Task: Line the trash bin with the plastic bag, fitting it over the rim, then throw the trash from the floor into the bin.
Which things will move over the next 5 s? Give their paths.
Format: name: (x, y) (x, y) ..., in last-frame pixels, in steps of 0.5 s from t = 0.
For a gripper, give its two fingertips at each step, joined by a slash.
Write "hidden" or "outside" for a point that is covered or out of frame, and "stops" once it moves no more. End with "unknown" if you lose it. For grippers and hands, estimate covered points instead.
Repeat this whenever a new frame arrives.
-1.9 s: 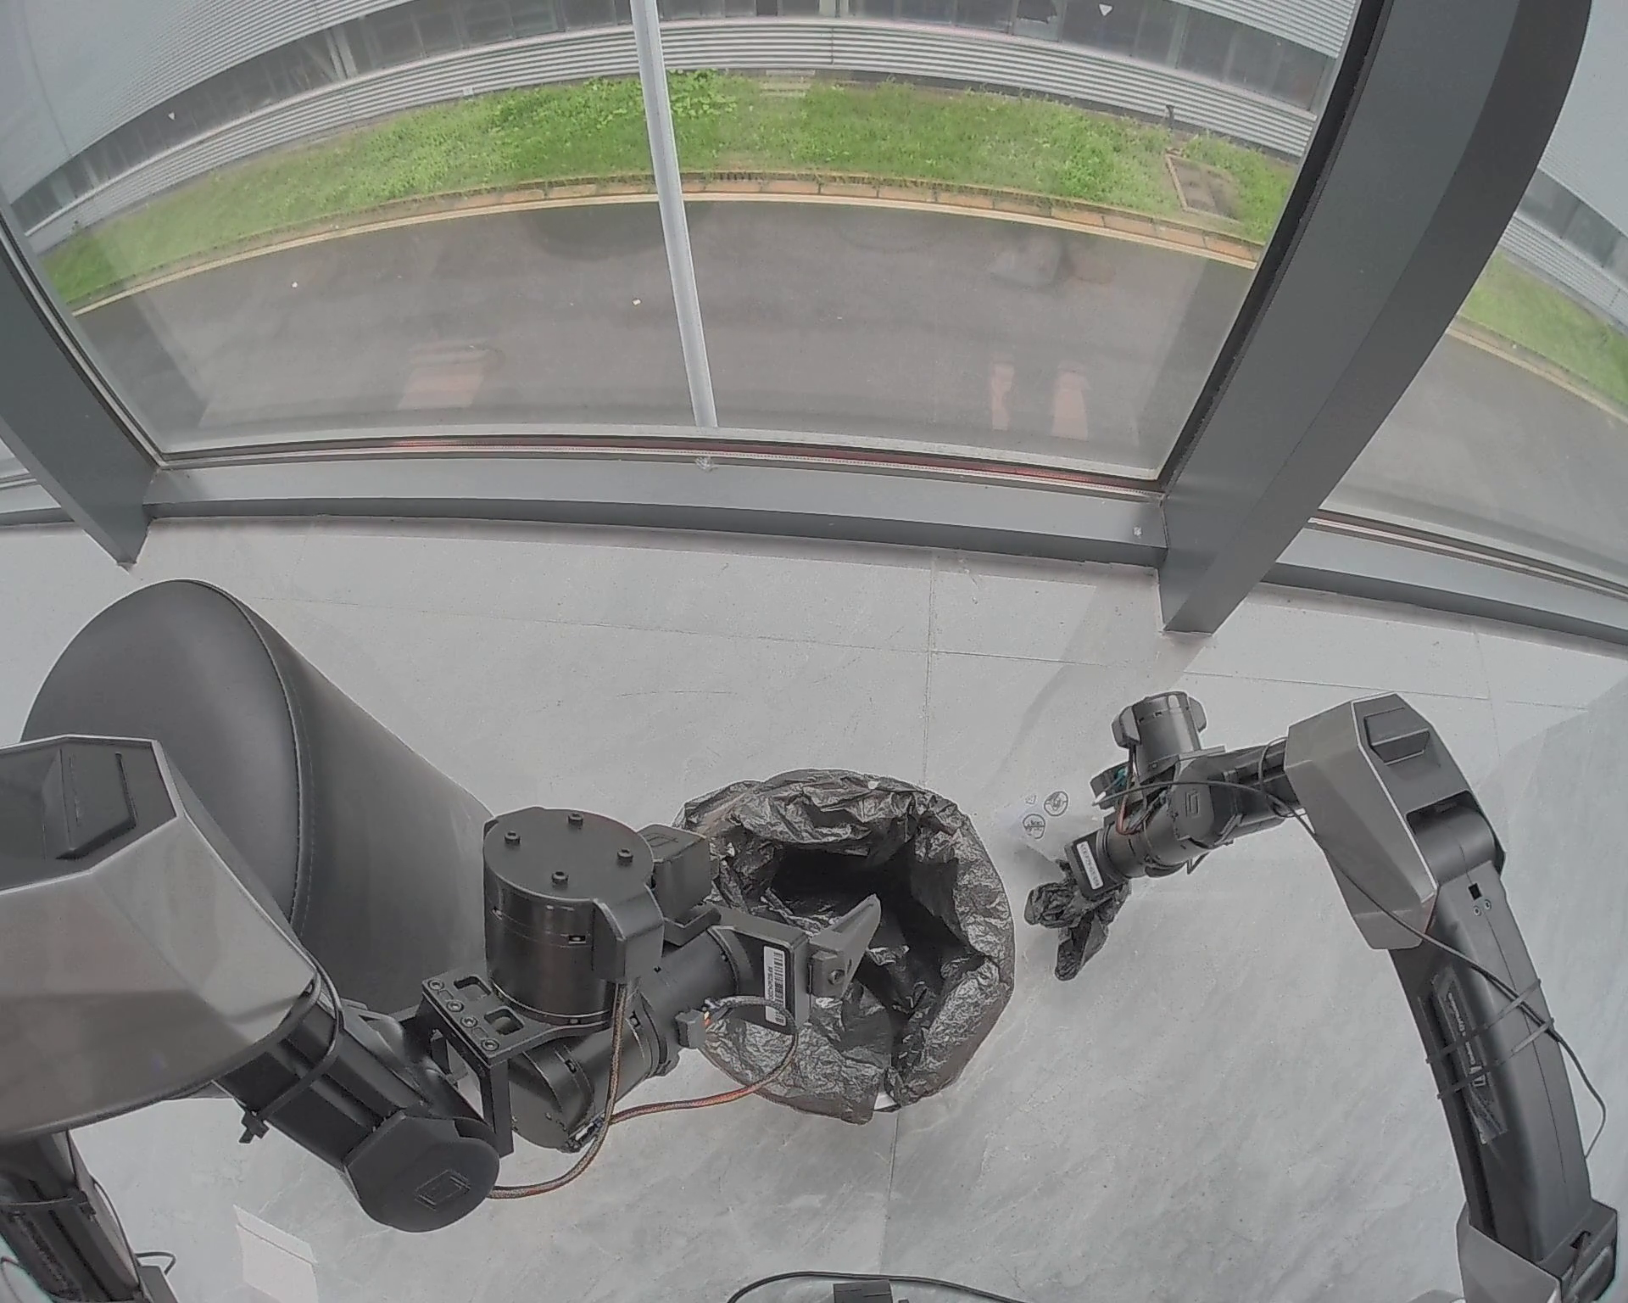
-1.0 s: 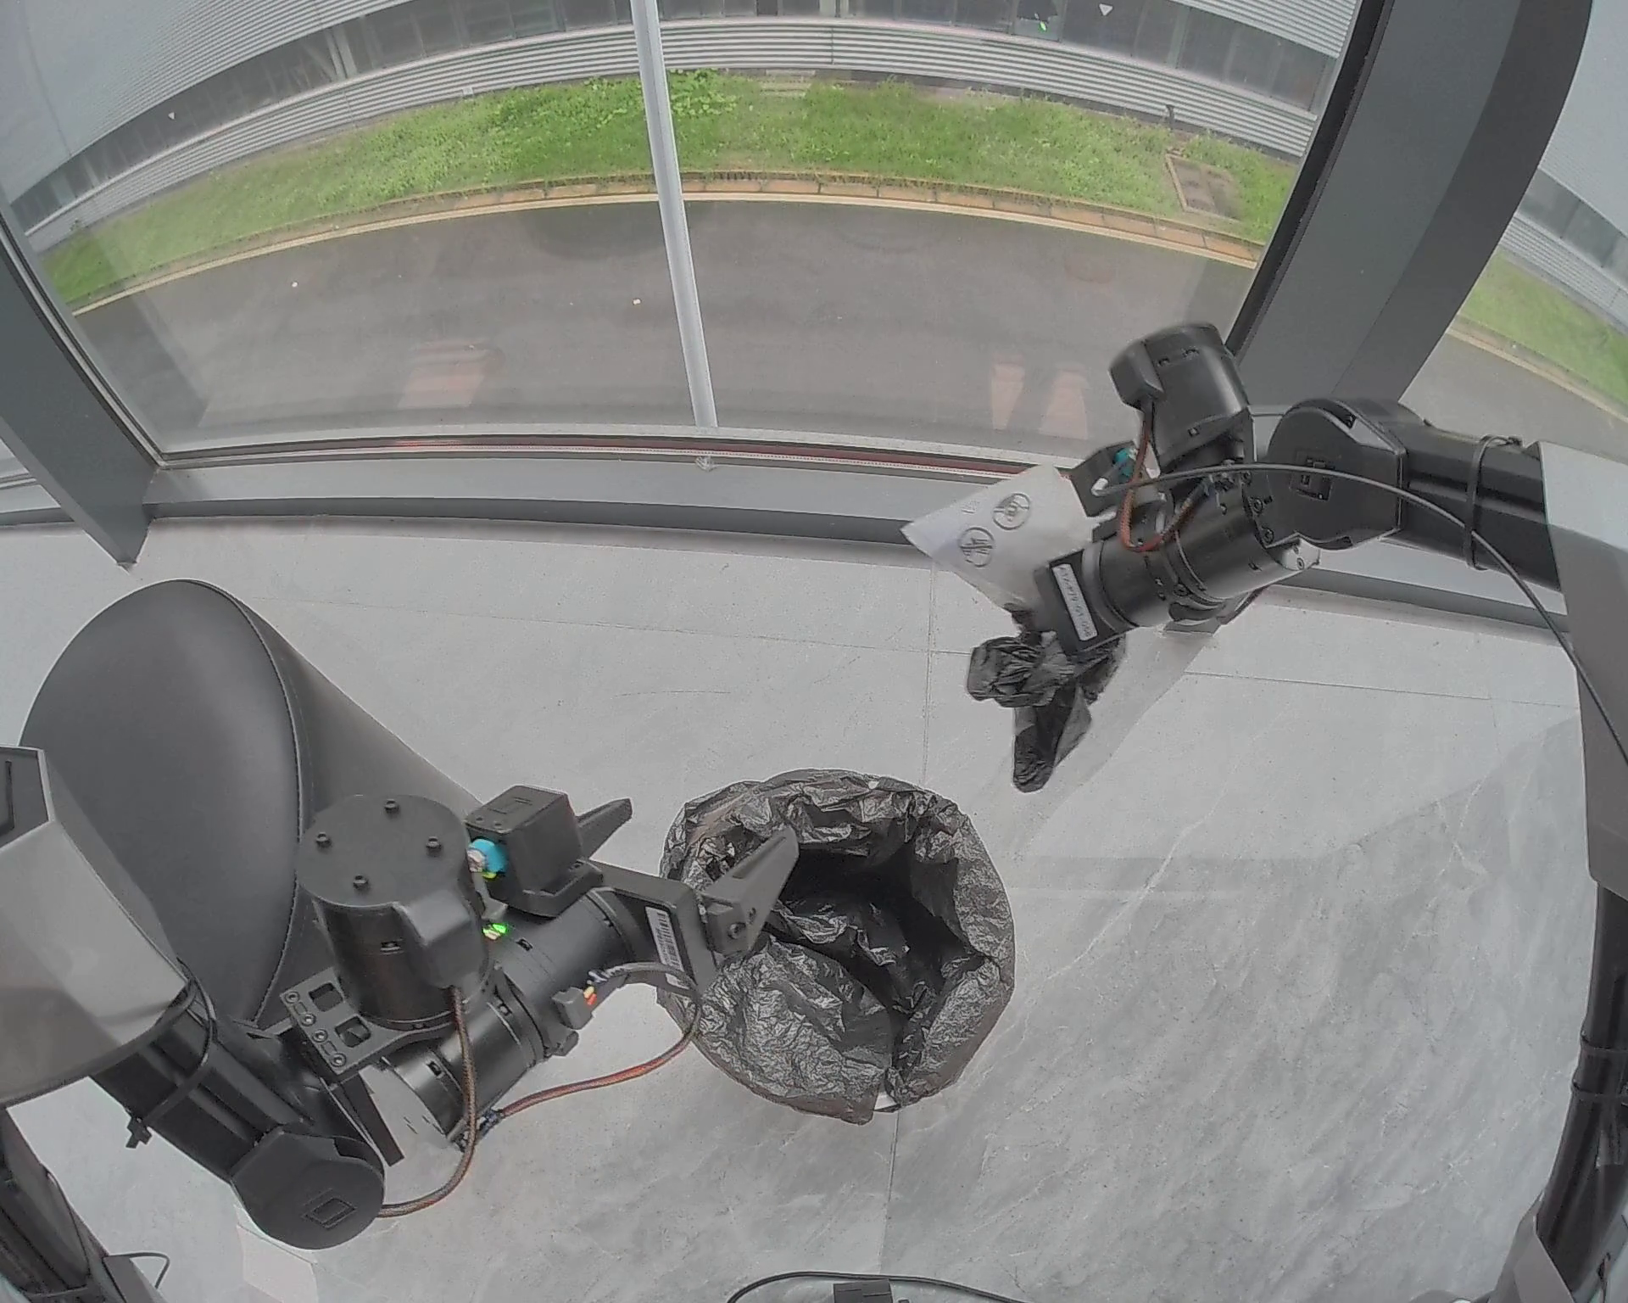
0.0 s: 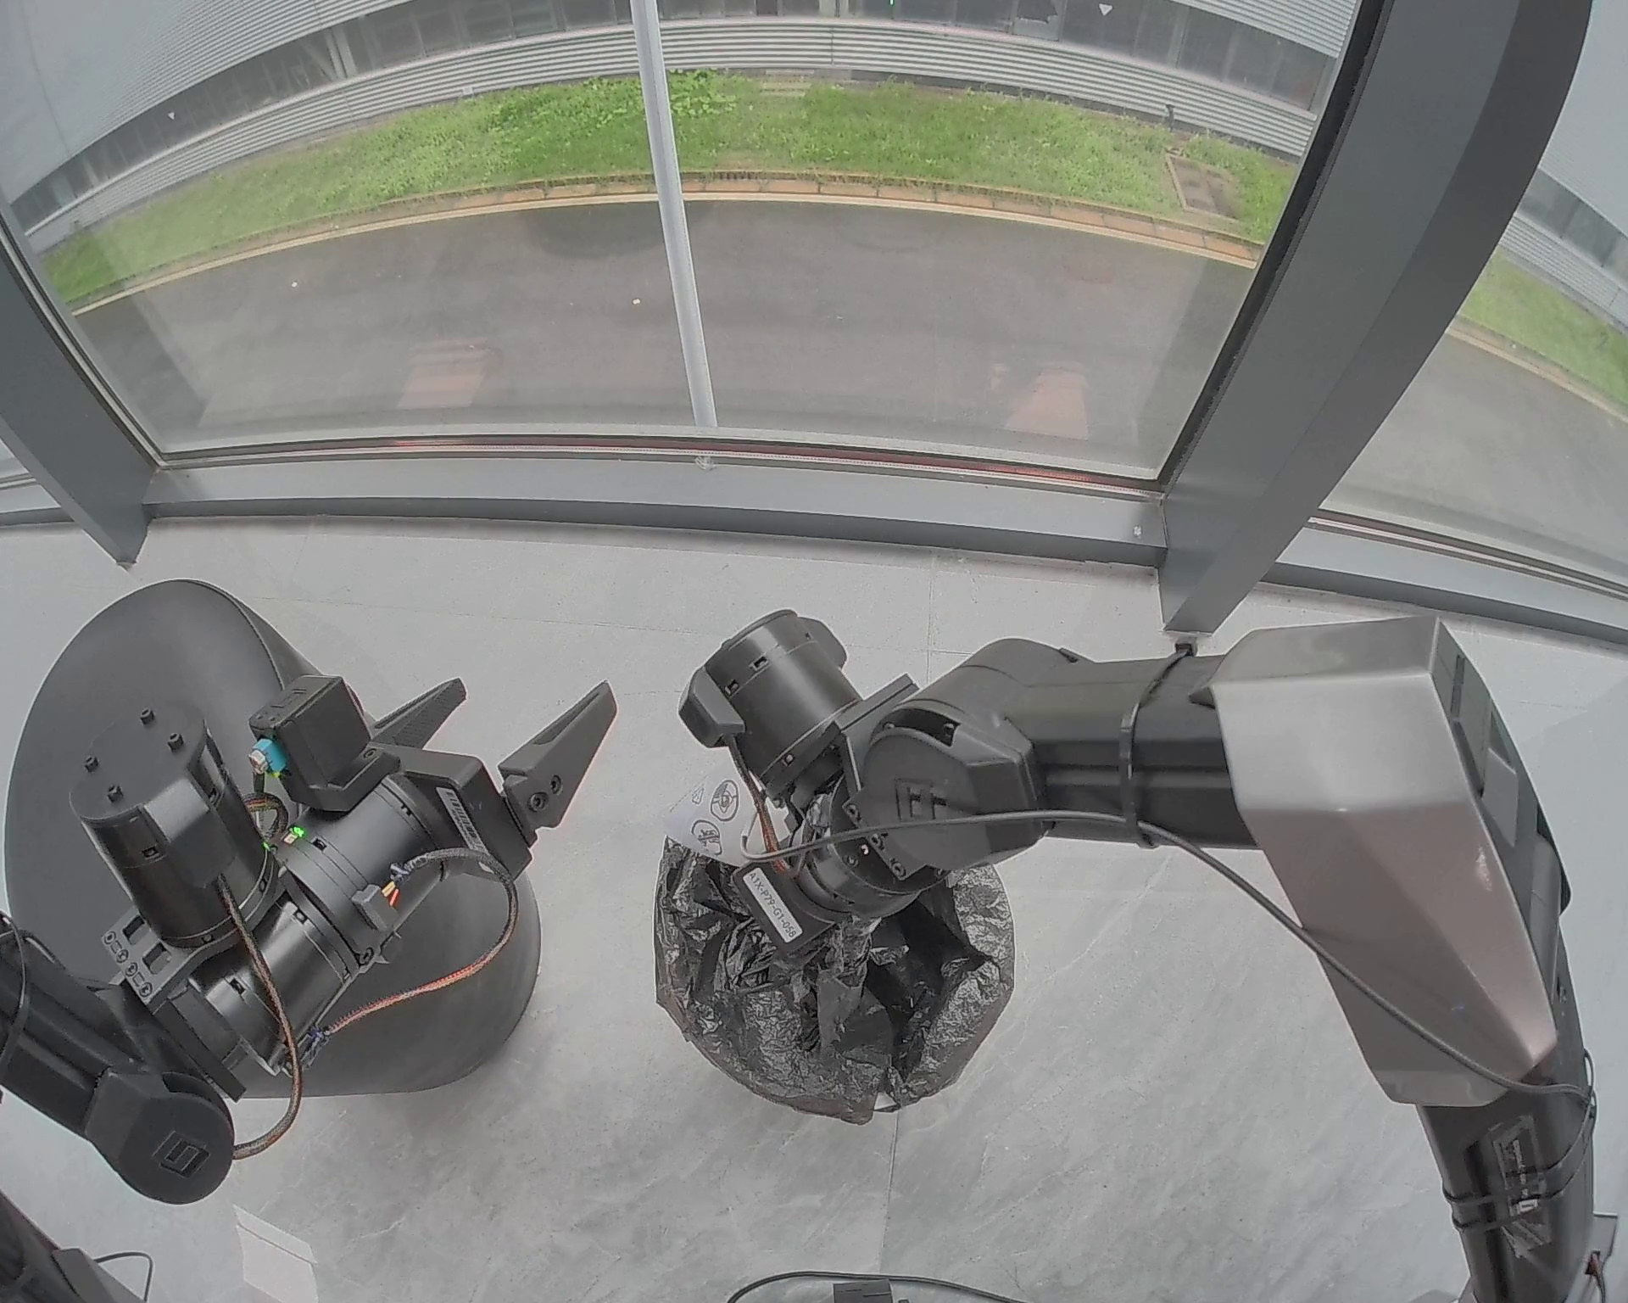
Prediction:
trash bin lined with black bag: (837, 942) (837, 942) (837, 942) (837, 942) (843, 949) (875, 987) (907, 1026) (926, 1049) stops
white printed plastic wrapper: (748, 837) (780, 873) (795, 897) (819, 919) hidden hidden hidden (916, 1013) stops
crumpled black plastic scrap: (819, 962) (842, 983) (856, 997) (866, 1009) (876, 1028) (907, 1053) (938, 1077) (956, 1092) stops
robot's left gripper: (473, 702)/(612, 710) (470, 701)/(608, 708) (469, 703)/(608, 710) (469, 705)/(607, 712) (470, 707)/(609, 715) (476, 718)/(614, 726) (479, 723)/(616, 731) (478, 722)/(616, 730) (471, 715)/(609, 724) (356, 678)/(508, 728) (190, 801)/(329, 878)
robot's right gripper: (809, 879)/(825, 868) (857, 911)/(872, 901) (820, 958)/(907, 894) (780, 943)/(895, 860) (825, 1085)/(916, 1003) (937, 1179)/(1012, 1101) (894, 1104)/(977, 1022) (869, 1089)/(949, 983) (974, 1029)/(1061, 892) (1352, 852)/(1468, 726) outside

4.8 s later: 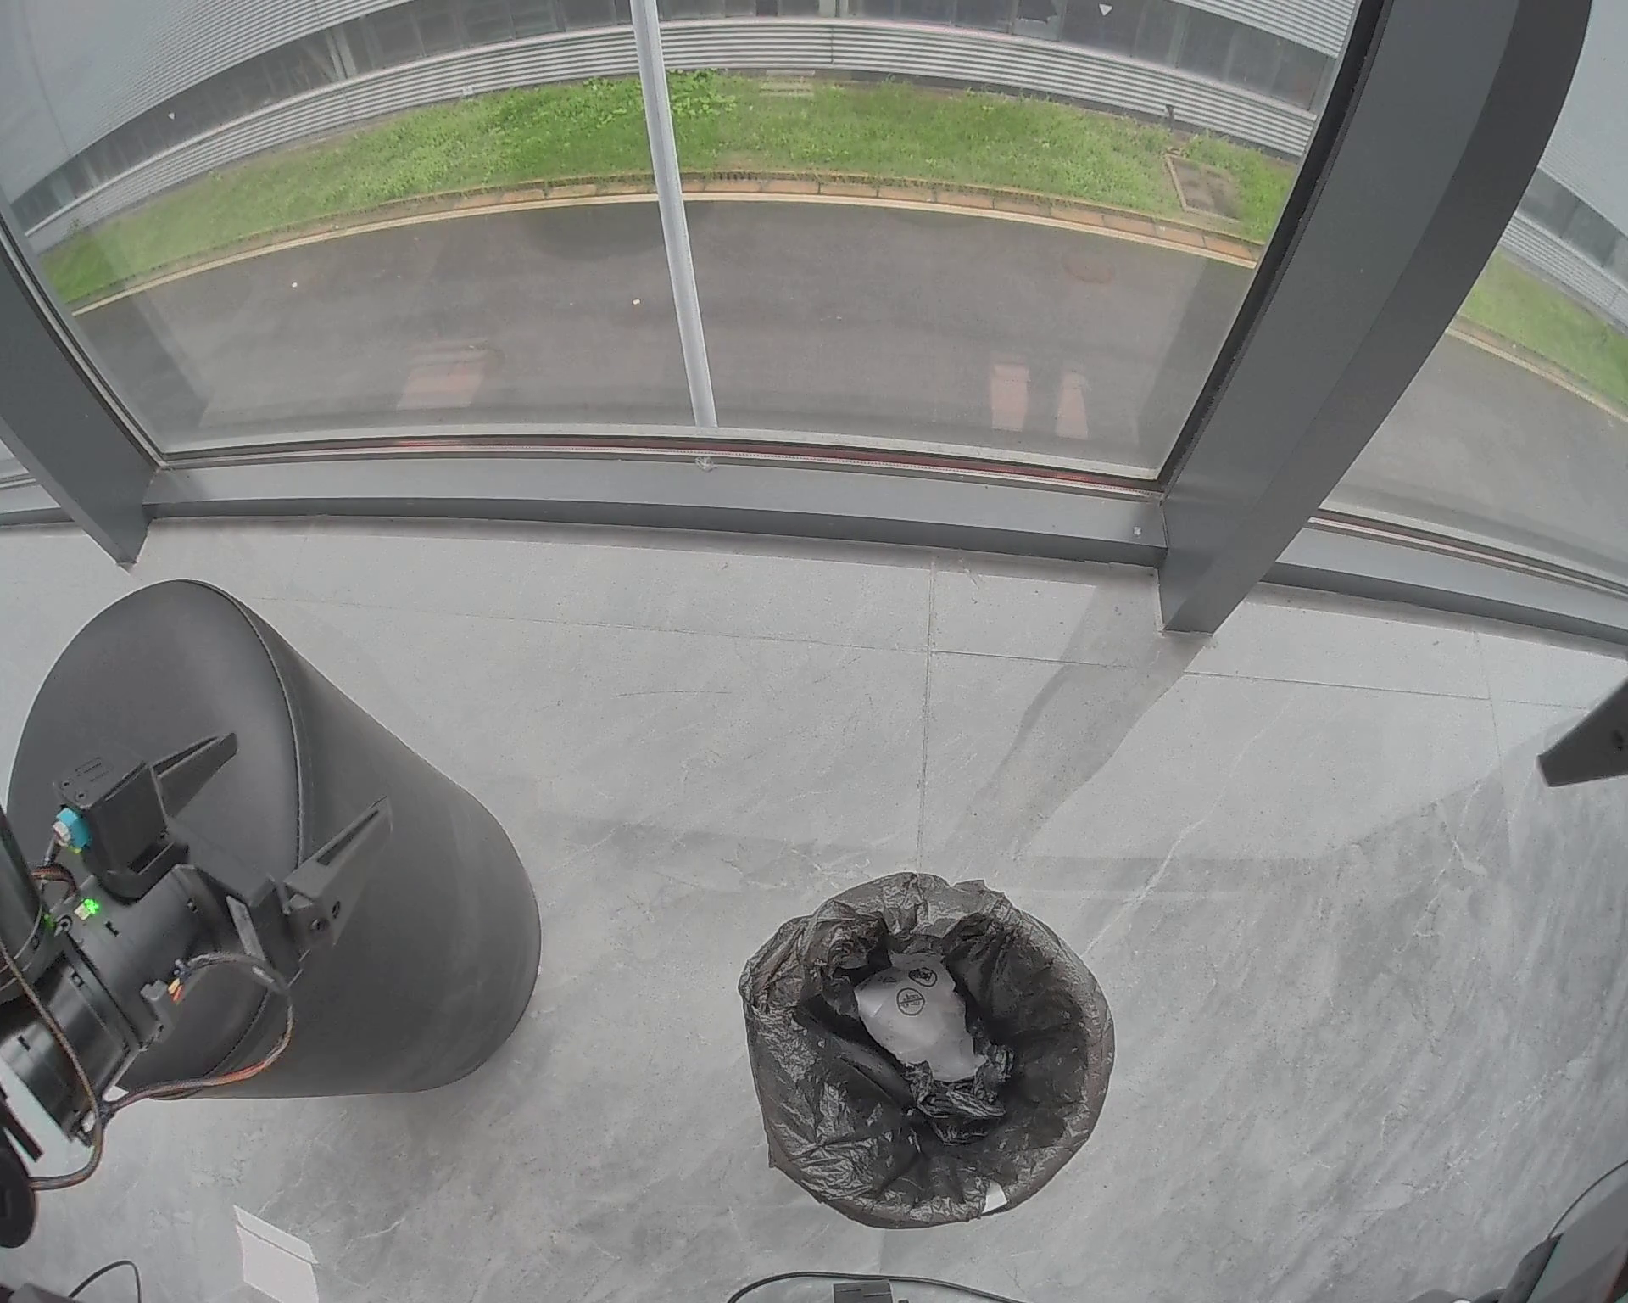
robot's left gripper: (247, 750)/(391, 816) (68, 903)/(194, 985) (4, 1056)/(113, 1104) (61, 1097)/(178, 1142) (80, 1120)/(194, 1158) (97, 1118)/(215, 1180) (83, 1115)/(196, 1171) stops
robot's right gripper: (1554, 766)/outside outside outside (1626, 1021)/outside (1554, 1061)/outside (1529, 1091)/(1615, 1026) (1560, 1066)/outside (1539, 1090)/outside (1578, 1050)/outside (1530, 1100)/(1618, 1032) (1531, 1098)/(1620, 1032)

